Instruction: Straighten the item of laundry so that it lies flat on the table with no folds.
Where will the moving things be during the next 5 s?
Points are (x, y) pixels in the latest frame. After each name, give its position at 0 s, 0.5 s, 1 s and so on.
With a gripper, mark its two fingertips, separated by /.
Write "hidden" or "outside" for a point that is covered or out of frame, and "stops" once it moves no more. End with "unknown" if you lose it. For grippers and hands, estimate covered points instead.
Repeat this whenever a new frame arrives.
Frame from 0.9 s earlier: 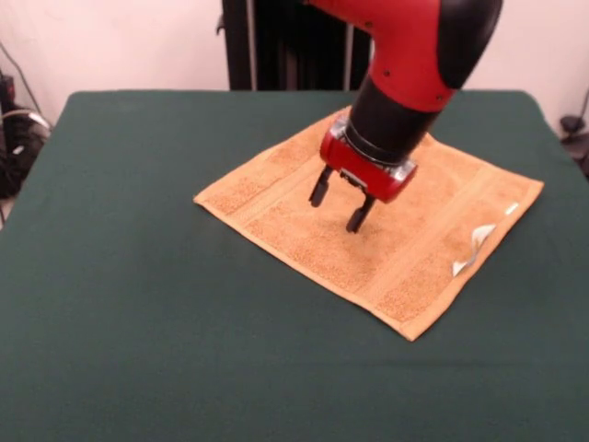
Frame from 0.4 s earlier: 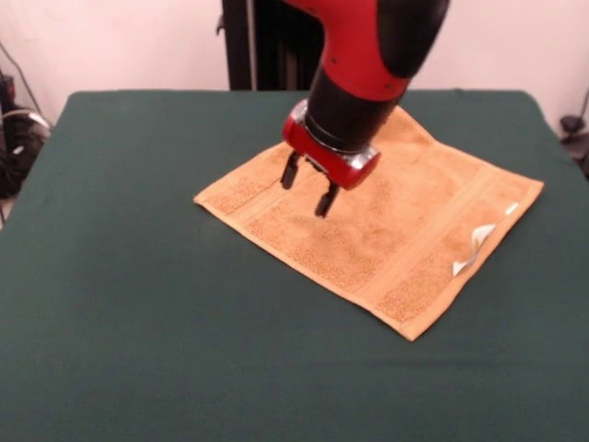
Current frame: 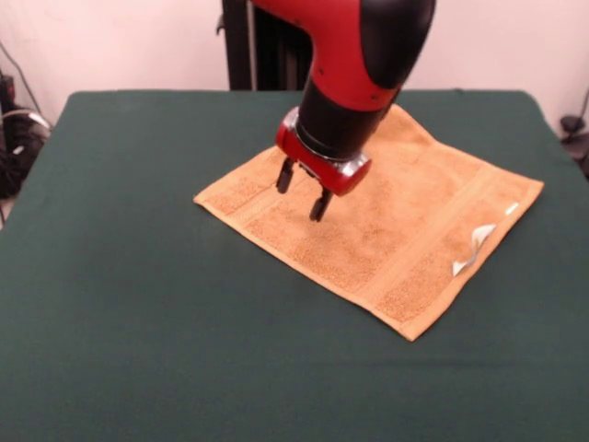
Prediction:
orange towel: (379, 210) (379, 210) (379, 211) (378, 212) (378, 213) (373, 220) (358, 241) (351, 258) (353, 262) (356, 262) (360, 270)
gripper: (309, 216)/(285, 195) (315, 227)/(291, 206) (315, 228)/(291, 208) (314, 232)/(289, 212) (313, 233)/(288, 212) (310, 238)/(284, 217) (300, 265)/(273, 244) (295, 300)/(265, 279) (312, 286)/(283, 265) (312, 290)/(284, 269) (317, 302)/(287, 280)

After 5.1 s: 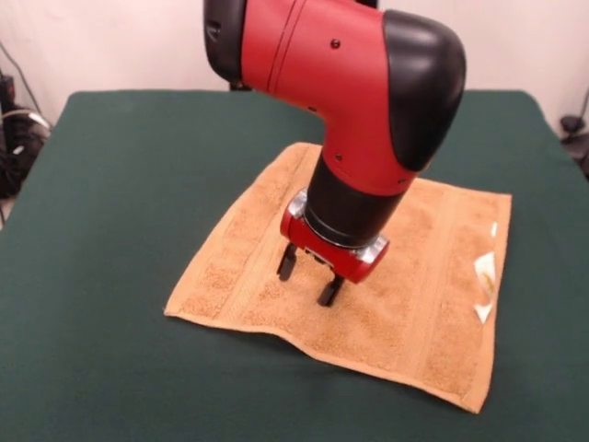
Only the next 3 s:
orange towel: (361, 271) (367, 282) (385, 300) (391, 302) (391, 301) (382, 304) (378, 306)
gripper: (318, 304)/(288, 282) (334, 322)/(302, 301) (368, 351)/(334, 330) (383, 343)/(348, 322) (370, 341)/(335, 321) (349, 353)/(313, 335) (339, 345)/(302, 328)

